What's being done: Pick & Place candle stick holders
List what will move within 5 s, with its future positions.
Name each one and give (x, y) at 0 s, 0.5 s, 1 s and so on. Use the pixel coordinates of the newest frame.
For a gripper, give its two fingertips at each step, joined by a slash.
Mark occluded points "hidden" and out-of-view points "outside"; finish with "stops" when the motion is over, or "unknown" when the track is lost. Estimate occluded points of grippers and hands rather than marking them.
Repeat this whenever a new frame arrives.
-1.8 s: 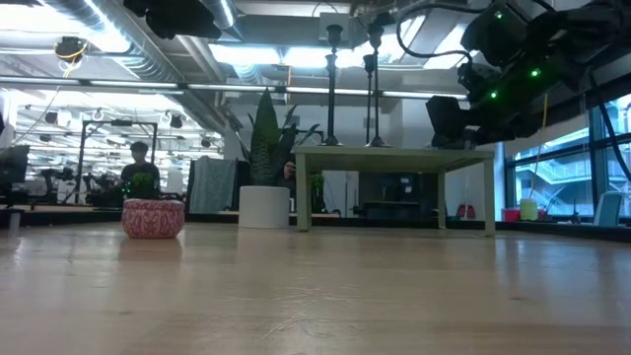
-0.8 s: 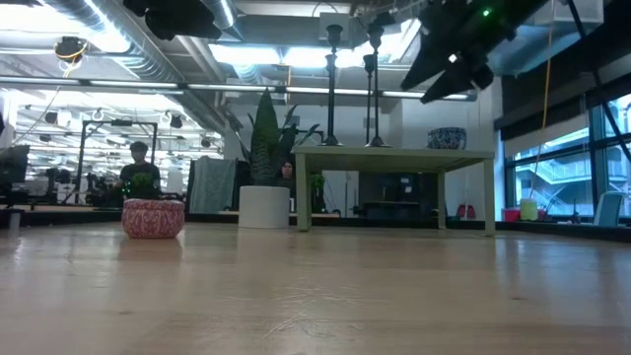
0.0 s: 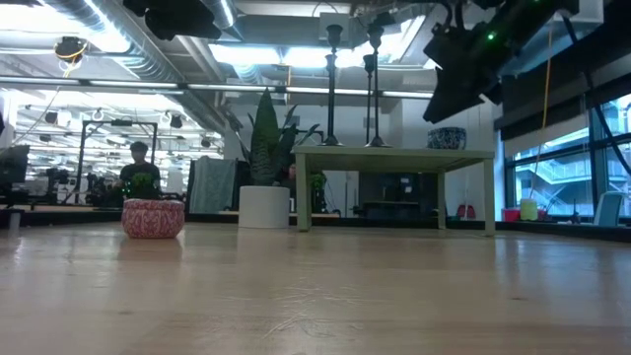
red patterned ceramic candle holder: (153, 219) (153, 219) (153, 219) (153, 219) (153, 219) (153, 219) (153, 219) (154, 219) (167, 213) (234, 170) (292, 121)
robot's left gripper: (218, 35)/(212, 21) (218, 35)/(212, 21) (218, 35)/(212, 21) (203, 55)/(191, 44) (207, 97)/(193, 89) (198, 111)/(181, 105) (178, 171)/(157, 175) (168, 204)/(144, 211) (171, 207)/(146, 213) (257, 150)/(236, 154) (297, 105)/(292, 111)
robot's right gripper: (425, 120)/(431, 122) (432, 128)/(437, 129) (427, 120)/(432, 121) (394, 31)/(395, 38) (376, 4)/(377, 14) outside (341, 3)/(341, 35) (340, 7)/(341, 40) (341, 9)/(345, 47) (352, 87)/(370, 128) (314, 85)/(330, 132)

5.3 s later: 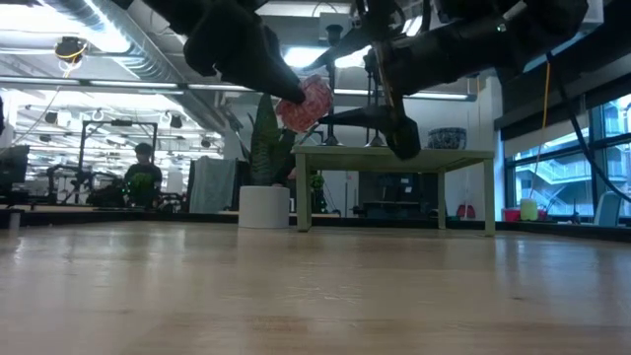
red patterned ceramic candle holder: (305, 104) (305, 104) (304, 105) (301, 98) (310, 63) (344, 10) (410, 53) (424, 80) (425, 103) (427, 126) (426, 132)
robot's left gripper: (305, 93)/(301, 98) (306, 92)/(302, 97) (311, 86)/(299, 100) (328, 58)/(314, 77) (299, 0)/(294, 18) outside outside outside stops
robot's right gripper: (303, 72)/(318, 121) (305, 79)/(316, 118) (306, 83)/(317, 118) (306, 82)/(315, 114) (305, 58)/(310, 95) outside/(351, 6) (420, 34)/(429, 62) (433, 84)/(448, 104) (428, 108)/(442, 130) (423, 117)/(436, 136) (421, 120)/(436, 140)

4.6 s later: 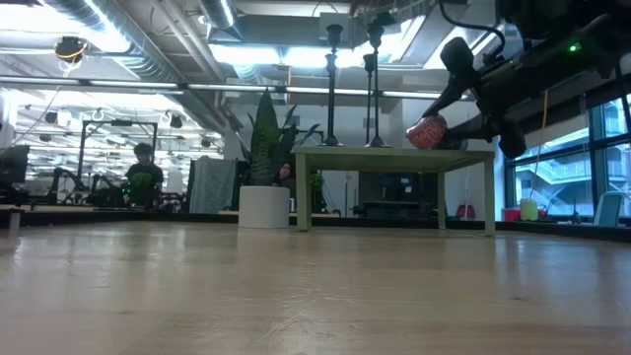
red patterned ceramic candle holder: (427, 131) (426, 132) (424, 133) (424, 133) (424, 133) (424, 133) (424, 133) (424, 133) (423, 134) (420, 134) (412, 136)

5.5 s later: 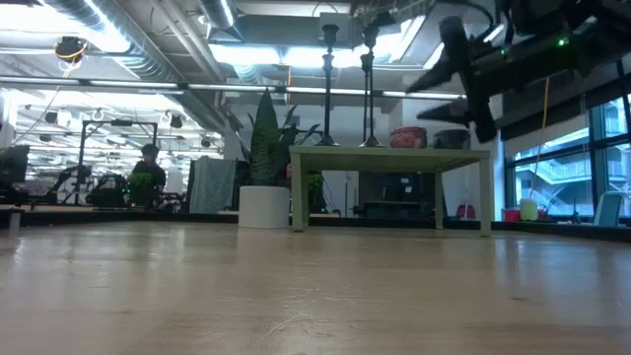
robot's left gripper: outside outside outside outside outside outside outside outside outside outside (230, 2)/outside
robot's right gripper: (405, 95)/(416, 118) (405, 13)/(401, 45) outside (449, 61)/(449, 61) (430, 103)/(430, 103) (411, 114)/(411, 114) (405, 111)/(405, 111) (414, 127)/(414, 127) (431, 69)/(431, 69) (440, 83)/(440, 83) (457, 93)/(457, 93)

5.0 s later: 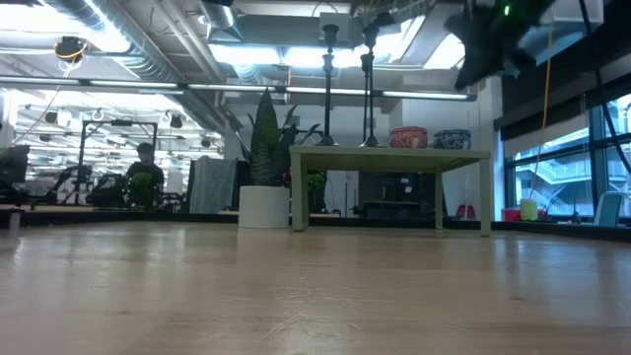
robot's right gripper: (455, 88)/(456, 88) (460, 124)/(460, 124) (449, 152)/(449, 152) (429, 152)/(429, 152) (425, 139)/(425, 139) (439, 138)/(439, 138) (428, 147)/(429, 147) (422, 140)/(422, 140) (415, 139)/(415, 139) (412, 137)/(412, 137) (410, 143)/(410, 144)

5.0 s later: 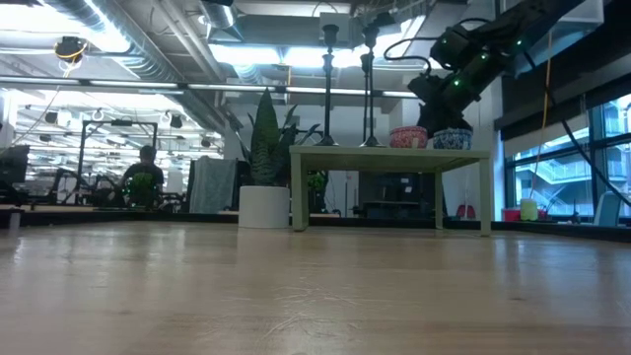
orange patterned ceramic candle holder: hidden hidden hidden hidden hidden hidden hidden hidden (147, 144) (269, 103) (323, 84)
robot's left gripper: (230, 1)/outside (230, 1)/outside (224, 11)/outside (175, 19)/outside (158, 89)/(76, 8) (56, 128)/outside outside outside (184, 140)/(112, 150) (310, 101)/(308, 103) (334, 82)/(345, 83)
robot's right gripper: (409, 143)/(409, 143) (420, 117)/(420, 117) (464, 38)/(464, 39) outside/(438, 1) (407, 3)/(399, 21) (376, 3)/(366, 34) outside/(367, 28) outside/(368, 18) (354, 15)/(353, 70) (339, 50)/(347, 107) (334, 56)/(342, 109)

